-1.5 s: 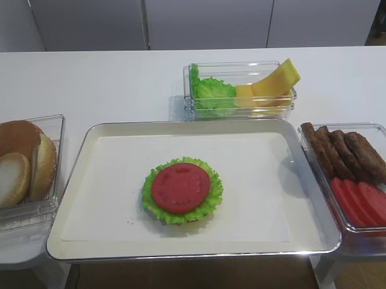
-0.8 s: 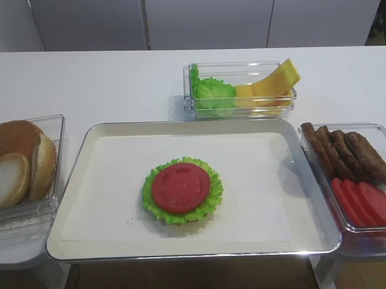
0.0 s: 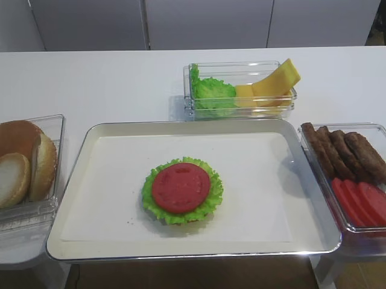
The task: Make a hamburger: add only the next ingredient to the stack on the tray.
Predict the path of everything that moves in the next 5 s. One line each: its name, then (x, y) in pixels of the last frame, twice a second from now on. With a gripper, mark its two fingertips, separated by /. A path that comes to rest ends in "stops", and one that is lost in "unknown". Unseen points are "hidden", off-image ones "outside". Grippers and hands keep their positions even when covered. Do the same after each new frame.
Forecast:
brown meat patty: (318, 151) (318, 151) (318, 151) (318, 151) (318, 151) (318, 151) (318, 150) (315, 132) (311, 94) (247, 118) (200, 145)
robot's right gripper: outside outside outside (315, 100)/(353, 93) (294, 135)/(327, 123) (297, 142)/(317, 133) (304, 139)/(313, 135) (313, 114)/(322, 111) (327, 53)/(338, 49) (228, 104)/(237, 99) (183, 132)/(191, 126)

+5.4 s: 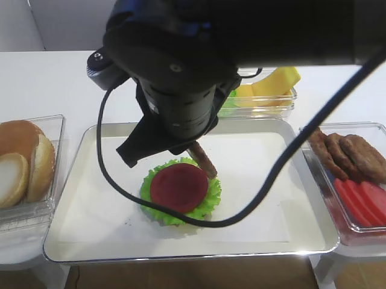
brown meat patty: (197, 154) (195, 160) (192, 163) (189, 169) (184, 177) (180, 185) stops
robot's right gripper: (178, 140)/(186, 134) (178, 148)/(185, 142) (174, 154)/(183, 147) (162, 170)/(186, 153) (144, 193)/(190, 161) (215, 115)/(257, 107) (337, 92)/(380, 95) outside outside stops

